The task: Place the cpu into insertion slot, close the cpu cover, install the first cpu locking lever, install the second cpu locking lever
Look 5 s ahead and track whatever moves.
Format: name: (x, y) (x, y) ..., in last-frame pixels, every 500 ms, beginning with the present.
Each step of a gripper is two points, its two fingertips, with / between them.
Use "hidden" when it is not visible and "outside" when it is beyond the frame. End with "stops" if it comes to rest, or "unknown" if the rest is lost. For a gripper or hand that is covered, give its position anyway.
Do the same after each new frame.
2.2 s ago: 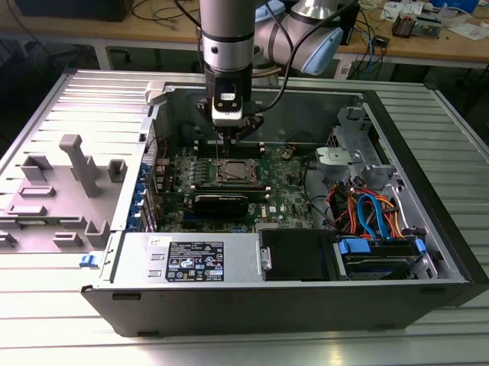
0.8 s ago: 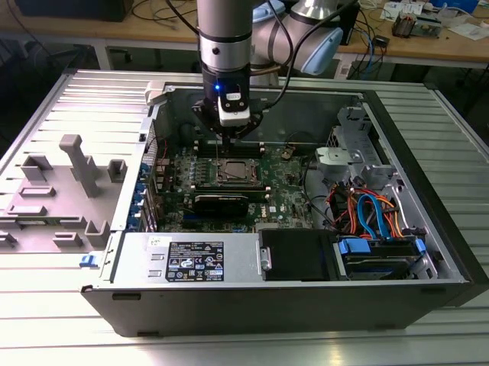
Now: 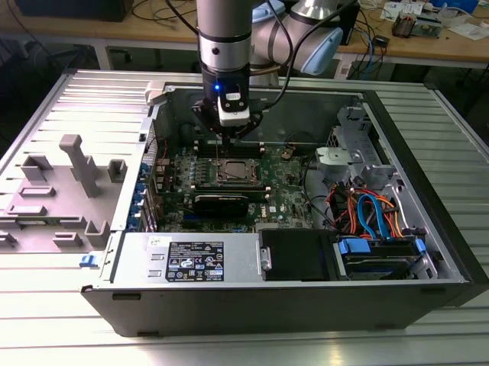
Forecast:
gripper: (228, 149)/(228, 149) (227, 149)/(227, 149) (225, 149)/(225, 149) (221, 149)/(221, 149) (212, 148)/(211, 148) (212, 148)/(211, 148) (211, 147)/(211, 147) (211, 143)/(211, 143) (211, 140)/(211, 140) stops

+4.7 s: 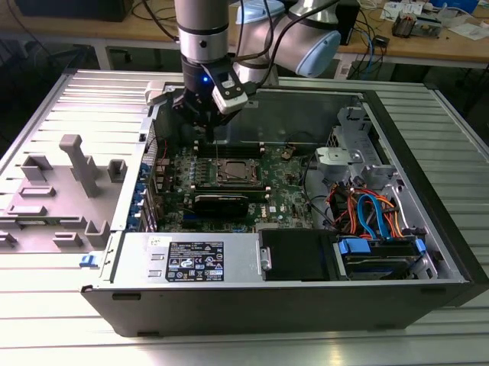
thin metal CPU locking lever: (217, 148) (221, 149) (226, 150) (230, 151) stops
gripper: (210, 139)/(210, 139) (213, 139)/(213, 139) (217, 139)/(217, 139) (220, 139)/(220, 139) (221, 141)/(221, 141) (223, 144)/(222, 144) (225, 146)/(225, 146) (229, 147)/(229, 147) (233, 147)/(232, 147) (235, 148)/(235, 148) (237, 150)/(237, 150)

